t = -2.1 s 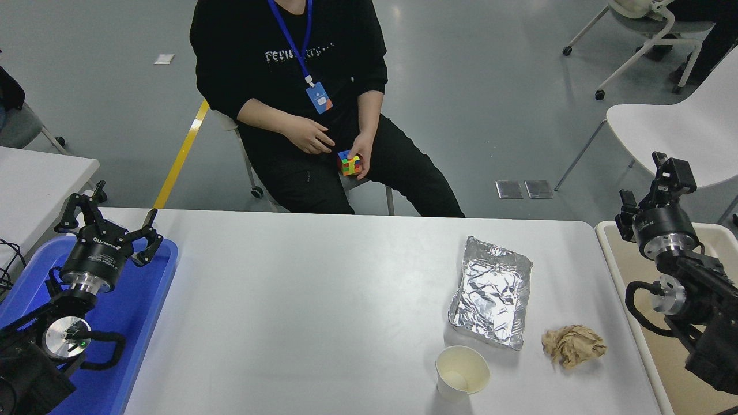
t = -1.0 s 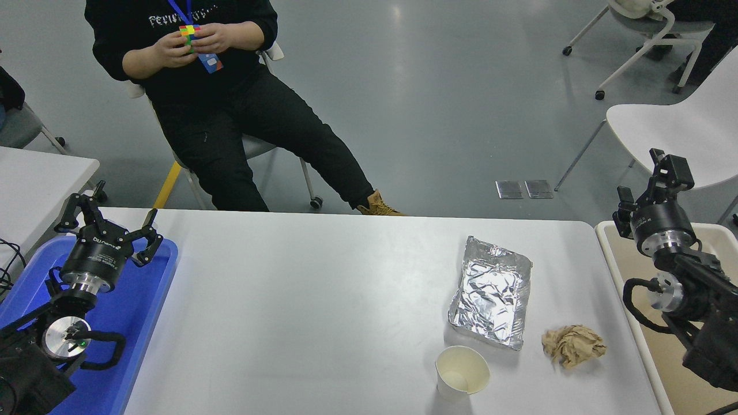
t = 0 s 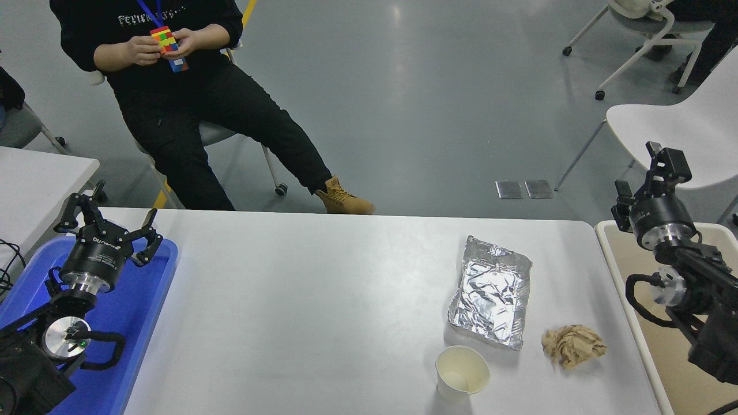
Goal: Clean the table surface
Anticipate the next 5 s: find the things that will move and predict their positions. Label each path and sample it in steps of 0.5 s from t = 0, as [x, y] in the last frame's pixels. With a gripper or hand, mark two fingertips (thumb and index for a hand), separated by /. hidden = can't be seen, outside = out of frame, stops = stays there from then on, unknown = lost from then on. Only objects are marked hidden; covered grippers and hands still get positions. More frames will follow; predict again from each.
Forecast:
multicolored puzzle cube: [164, 40] [163, 56] [164, 48] [161, 48] [166, 48] [158, 34] [162, 30] [151, 39] [159, 36] stops
left hand: [155, 39]/[161, 48] [153, 48]/[159, 59] [154, 44]/[162, 57] [152, 41]/[157, 54] [156, 36]/[158, 46] [151, 17]/[155, 26] [151, 24]/[158, 40] [141, 29]/[147, 50] [151, 29]/[159, 50] stops
right hand: [173, 35]/[166, 55] [165, 44]/[165, 56] [166, 39]/[165, 53] [169, 39]/[168, 56] [171, 37]/[174, 54] [166, 24]/[160, 39] [172, 21]/[164, 34] [161, 32]/[167, 40] [165, 33]/[161, 43] [167, 31]/[163, 42] [173, 29]/[171, 47]
robot's right gripper: [652, 138]/[623, 174] [616, 103]/[610, 142] [581, 90]/[598, 122] [501, 171]/[534, 163] [451, 243]/[475, 210] [426, 288]/[443, 248] [436, 333]/[452, 295] [448, 365]/[465, 329] [467, 370]/[486, 338] [478, 376]/[499, 347] [457, 378]/[474, 351]

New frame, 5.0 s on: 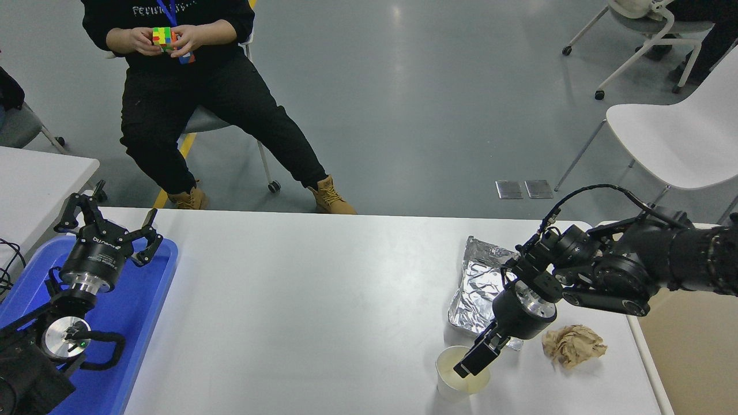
white paper cup: [461, 375] [461, 375] [448, 376] [436, 354] [392, 243] [441, 139] [585, 103] [691, 138] hidden [728, 299] [713, 322]
robot's right gripper: [456, 378]/[473, 351] [450, 372]/[457, 361] [455, 366]/[455, 366] [435, 331]/[435, 331] [398, 239]/[398, 239] [454, 125]/[454, 125] [609, 104]/[609, 104] outside outside outside [731, 329]/[731, 329]

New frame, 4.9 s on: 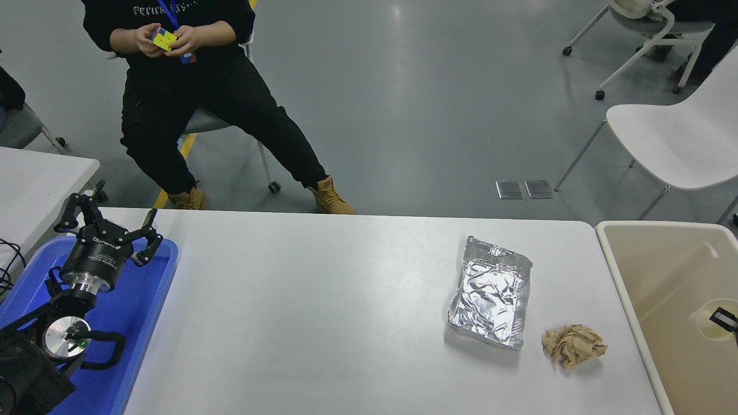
white paper cup: [715, 320] [703, 330] [696, 334] hidden hidden hidden hidden hidden hidden hidden hidden
right hand: [175, 32]/[168, 53] [173, 24]/[166, 41] [168, 28]/[168, 40] [167, 28]/[165, 41] [169, 28]/[170, 41] [168, 22]/[170, 36] [168, 27]/[169, 39] [170, 21]/[173, 35] [162, 30]/[165, 45] stops
robot's right gripper: [732, 328]/[732, 328] [715, 339]/[715, 339] [696, 330]/[730, 350] [694, 311]/outside outside outside outside/[737, 98] outside/[670, 39] outside/[638, 55] [622, 104]/[592, 145] [600, 144]/[576, 181]

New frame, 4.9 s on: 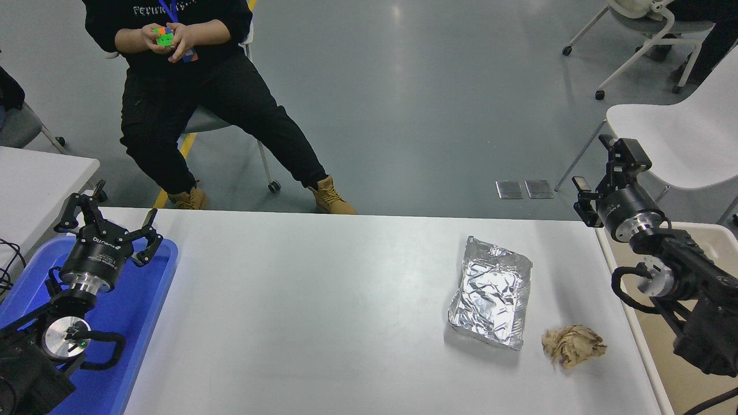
left hand: [156, 27]/[163, 50] [156, 26]/[164, 46] [155, 25]/[165, 44] [160, 22]/[166, 40] [163, 25]/[160, 37] [160, 25]/[164, 38] [158, 24]/[163, 40] [152, 21]/[159, 36] [149, 21]/[157, 33] [152, 22]/[152, 38] [153, 33]/[158, 42]
right hand: [168, 25]/[172, 44] [171, 25]/[166, 42] [172, 23]/[167, 44] [178, 21]/[170, 43] [183, 30]/[170, 47] [175, 28]/[165, 47] [177, 25]/[168, 43] [173, 22]/[164, 37] [172, 21]/[161, 33] [173, 25]/[168, 42] [167, 17]/[171, 42]
robot's right gripper: [604, 136]/[578, 174] [598, 153]/[576, 189] [596, 160]/[586, 197] [572, 184]/[600, 202] [547, 231]/[584, 224] [520, 264]/[554, 259] [522, 299]/[558, 305] [503, 296]/[537, 304] [500, 301]/[535, 308] [499, 308]/[528, 312] [507, 315]/[507, 315]

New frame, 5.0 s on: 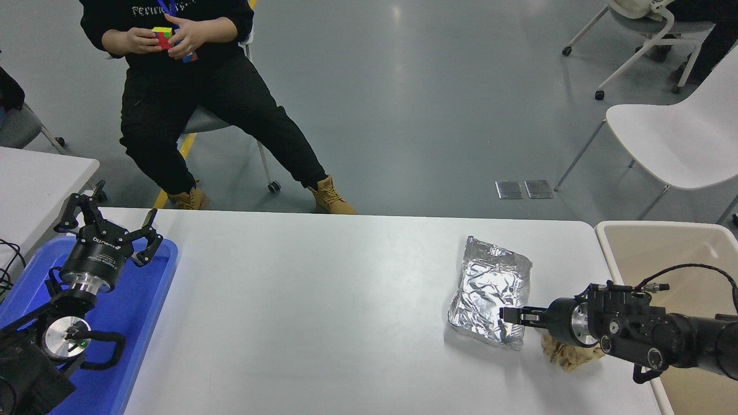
silver foil tray: [490, 293] [488, 300] [483, 283] [461, 234] [471, 165] [559, 78] [693, 90] hidden [729, 239] [719, 276] [708, 304]
left hand: [153, 33]/[158, 43] [150, 34]/[163, 52] [158, 30]/[165, 48] [148, 33]/[157, 49] [155, 29]/[158, 55] [154, 32]/[158, 47] [149, 36]/[161, 52] [146, 29]/[158, 46] [153, 28]/[161, 45] [155, 36]/[167, 52] [155, 34]/[168, 56]
right hand: [166, 16]/[171, 41] [170, 30]/[167, 45] [169, 35]/[171, 52] [168, 32]/[171, 45] [167, 31]/[164, 50] [173, 31]/[176, 50] [171, 31]/[163, 43] [171, 32]/[164, 48] [166, 26]/[168, 46] [172, 23]/[164, 43] [164, 26]/[168, 42]
robot's right gripper: [507, 315]/[507, 315] [507, 316]/[507, 316] [500, 294]/[500, 294] [478, 251]/[478, 251] [494, 161]/[494, 161] [582, 102]/[582, 102] [732, 134]/[732, 134] outside outside outside [736, 336]/[736, 336]

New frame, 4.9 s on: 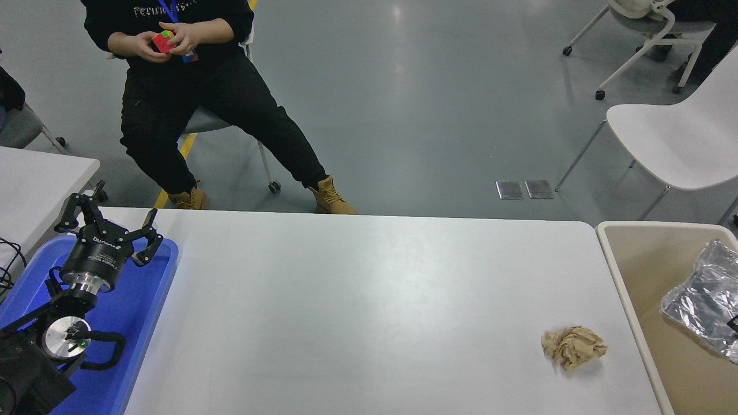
silver foil tray: [709, 302] [702, 311] [662, 341] hidden hidden hidden hidden hidden hidden hidden hidden
robot's right gripper: outside [727, 340]/[727, 340] [715, 317]/outside outside outside outside outside [703, 69]/[651, 113] [661, 141]/[613, 174] [665, 165]/[614, 194] [667, 172]/[618, 201]

